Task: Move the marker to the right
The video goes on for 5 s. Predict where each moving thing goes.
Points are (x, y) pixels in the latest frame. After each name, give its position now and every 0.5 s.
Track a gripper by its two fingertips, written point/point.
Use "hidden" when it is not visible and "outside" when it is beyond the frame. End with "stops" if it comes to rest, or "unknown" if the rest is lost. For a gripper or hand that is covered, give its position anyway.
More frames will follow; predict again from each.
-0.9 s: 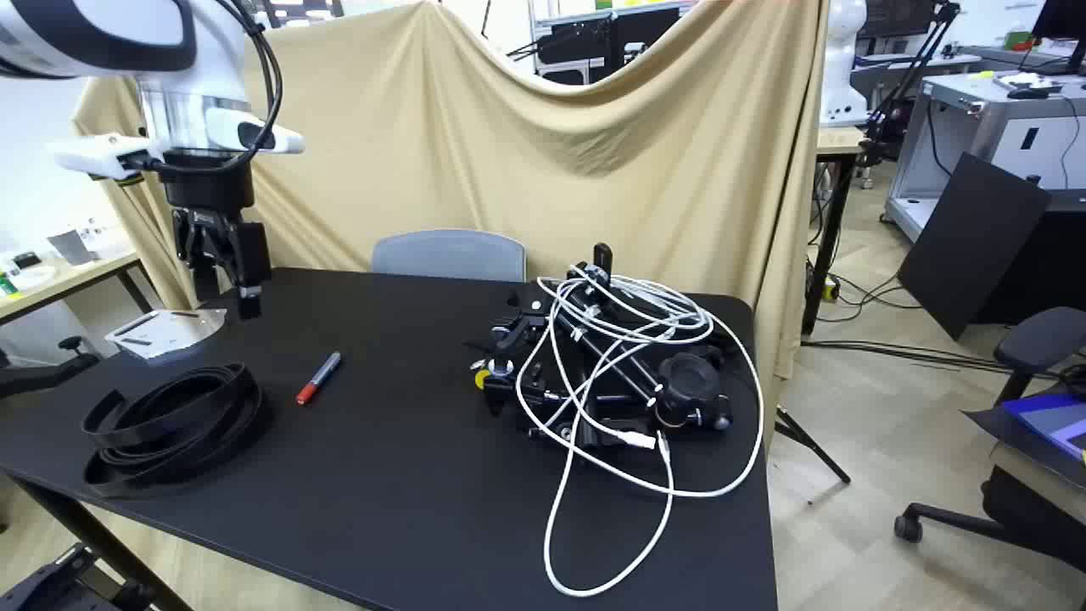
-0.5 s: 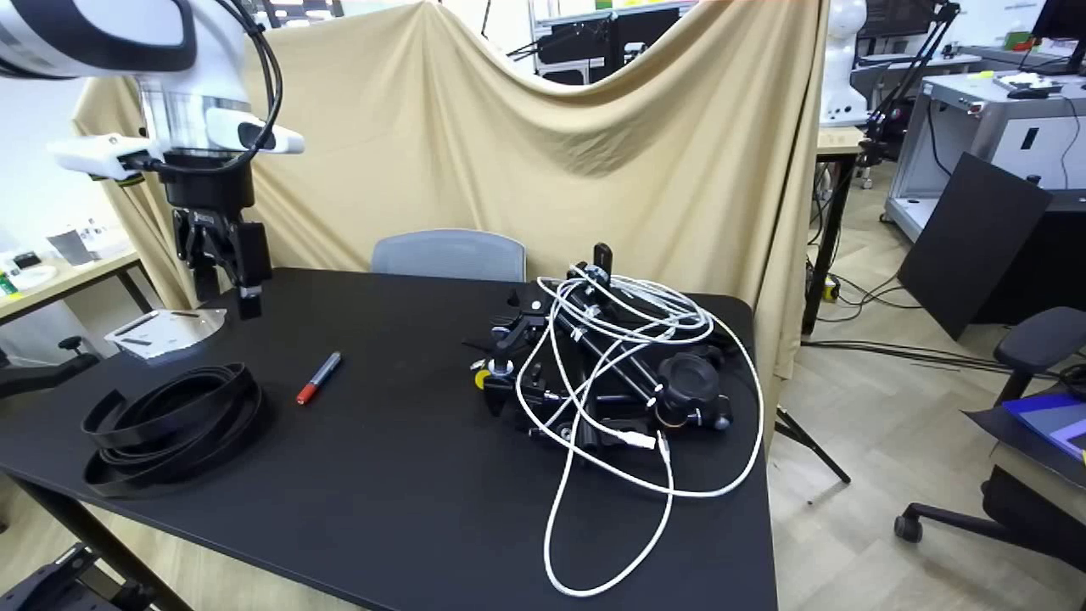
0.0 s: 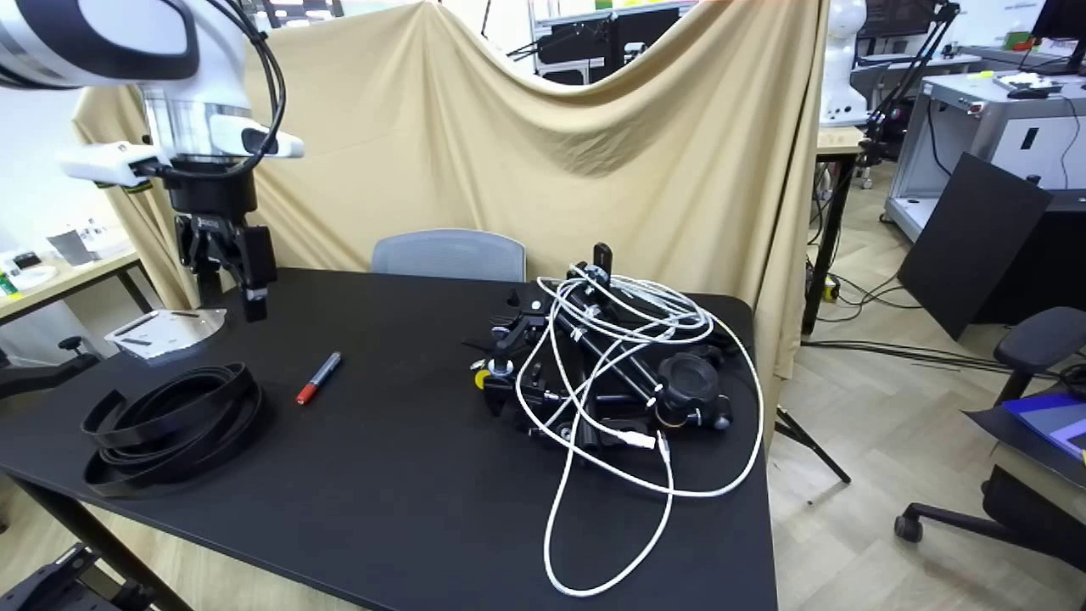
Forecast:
gray marker with red cap: (319, 378) (319, 378) (319, 378) (319, 378) (319, 378) (319, 379) (313, 380) (309, 375) (311, 353) (311, 354) (317, 393)
gripper: (256, 319)/(217, 304) (294, 319)/(247, 320) (302, 325)/(257, 323) (311, 331)/(266, 330) (340, 351)/(298, 350) (338, 363)/(304, 363) (331, 364)/(318, 363) (328, 361)/(319, 361) (331, 334)/(321, 335) (338, 333)/(327, 334) (348, 372)/(338, 370)

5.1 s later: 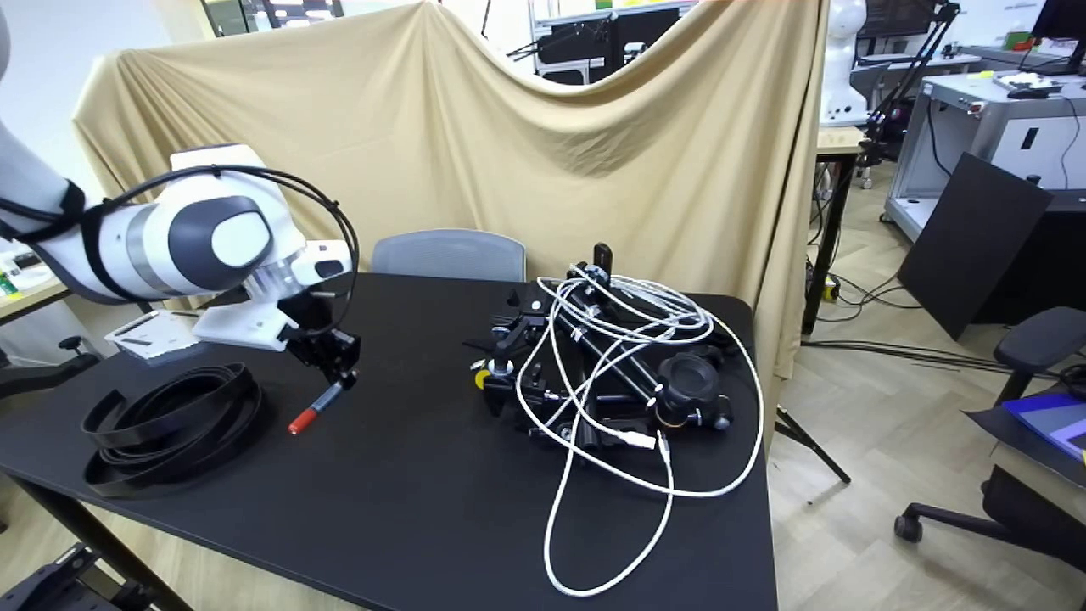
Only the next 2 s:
gray marker with red cap: (319, 406) (330, 426) (337, 434) (343, 441) (348, 446)
gripper: (350, 383)/(340, 382) (360, 407)/(351, 405) (365, 419)/(356, 416) (370, 427)/(350, 418) (369, 400)/(333, 385)

